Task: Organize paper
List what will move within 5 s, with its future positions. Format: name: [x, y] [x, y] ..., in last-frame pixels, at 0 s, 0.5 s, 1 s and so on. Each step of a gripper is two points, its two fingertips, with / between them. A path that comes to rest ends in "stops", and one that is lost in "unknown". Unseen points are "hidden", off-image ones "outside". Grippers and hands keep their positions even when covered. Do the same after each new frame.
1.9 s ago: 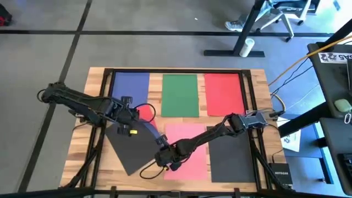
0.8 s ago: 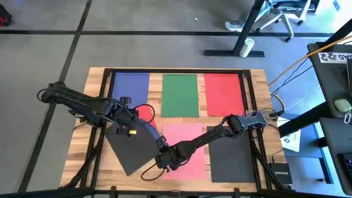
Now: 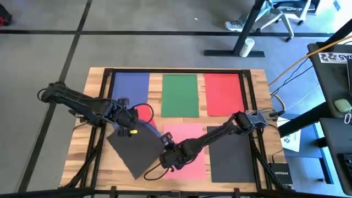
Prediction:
black paper sheet: [138, 146] [152, 139] [166, 145] [177, 152] [181, 154] [181, 154] [181, 154] [182, 153] [183, 152] [189, 151] [212, 154]
left gripper: [135, 121]/[135, 119] [134, 124]/[134, 122] [135, 129]/[135, 127] [136, 132]/[136, 130] [138, 132]/[138, 131] stops
right gripper: [164, 152]/[163, 151] [174, 150]/[173, 148] [186, 153]/[185, 151] [195, 159]/[195, 156] [199, 160]/[199, 155] [200, 155]/[201, 151] [202, 150]/[202, 148] [202, 148]/[203, 147] [203, 148]/[203, 146] [207, 149]/[208, 147] [229, 154]/[230, 152]

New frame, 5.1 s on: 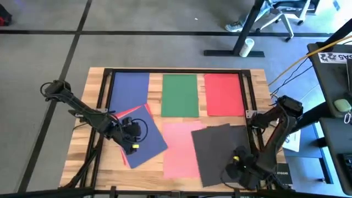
black paper sheet: [217, 154] [225, 153] [229, 153] stops
right gripper: [234, 155]/[235, 153] [239, 152]/[240, 151] [242, 151]/[243, 150] [240, 151]/[241, 150] [229, 148]/[230, 147] [210, 142]/[211, 141] [205, 142]/[206, 141] [205, 142]/[206, 141] stops

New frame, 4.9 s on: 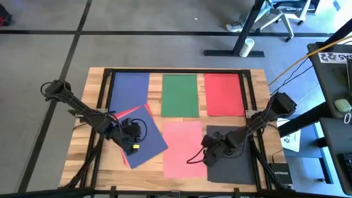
left gripper: [139, 134]/[139, 133] [139, 134]/[139, 133] [139, 134]/[139, 133] [139, 134]/[139, 133] [138, 136]/[138, 134] [137, 137]/[137, 135] [137, 137]/[137, 135] [137, 137]/[137, 135] [137, 137]/[137, 135] [134, 146]/[134, 144] [132, 154]/[132, 152]
right gripper: [203, 144]/[205, 142] [202, 144]/[203, 143] [201, 145]/[201, 143] [198, 146]/[199, 145] [196, 149]/[196, 146] [185, 150]/[184, 143] [175, 150]/[173, 142] [169, 151]/[165, 143] [168, 147]/[166, 145] [164, 141]/[163, 139] [160, 132]/[159, 131]

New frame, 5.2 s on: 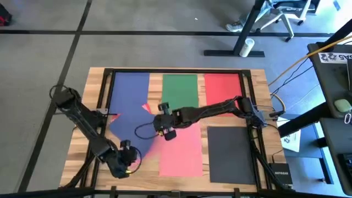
blue paper sheet: [136, 129] [136, 124] [136, 124] [137, 128] [139, 126] [141, 125] stops
left gripper: [134, 157]/[134, 156] [135, 160]/[135, 158] [138, 156]/[137, 154] [132, 162]/[132, 161] [126, 168]/[125, 167] stops
right gripper: [157, 125]/[157, 124] [155, 118]/[155, 116] [156, 117]/[155, 116] [157, 119]/[157, 117] [155, 111]/[155, 109] [155, 90]/[155, 89] [155, 103]/[155, 101] [154, 108]/[154, 107] [152, 111]/[152, 109] [152, 119]/[152, 117] [156, 136]/[155, 134]

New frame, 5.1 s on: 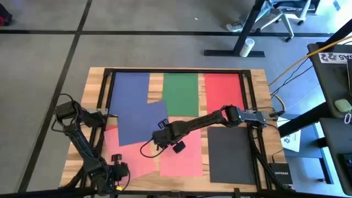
blue paper sheet: [143, 123] [142, 122] [140, 119] [137, 113] [133, 108] [133, 108] [136, 108] stops
left gripper: [127, 171]/[126, 169] [127, 171]/[126, 169] [127, 171]/[126, 169] [127, 171]/[126, 169] [127, 170]/[127, 168] [129, 169]/[128, 167] [131, 164]/[130, 162] [131, 162]/[131, 160] [139, 161]/[138, 160] [142, 163]/[141, 162] [147, 142]/[147, 141]
right gripper: [156, 139]/[156, 137] [156, 138]/[156, 136] [154, 132]/[153, 130] [149, 114]/[148, 113] [143, 102]/[143, 100] [144, 100]/[144, 98] [146, 110]/[145, 108] [148, 116]/[147, 114] [149, 124]/[149, 123] [156, 133]/[155, 131] [180, 123]/[180, 122]

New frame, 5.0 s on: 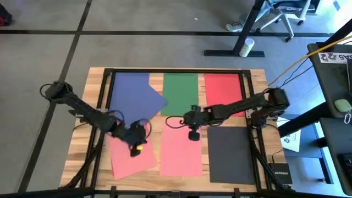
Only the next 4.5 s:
blue paper sheet: [137, 108] [137, 108] [137, 108] [136, 106] [135, 104] [135, 104] [134, 103] stops
left gripper: [147, 142]/[147, 141] [152, 114]/[152, 112] [156, 100]/[156, 98] [159, 94]/[159, 92] [160, 94]/[160, 92] [161, 95]/[161, 93] [161, 96]/[161, 95] [160, 92]/[160, 91] [162, 103]/[162, 101] [161, 102]/[161, 101]
right gripper: [180, 123]/[180, 122] [182, 117]/[182, 115] [180, 113]/[180, 111] stops

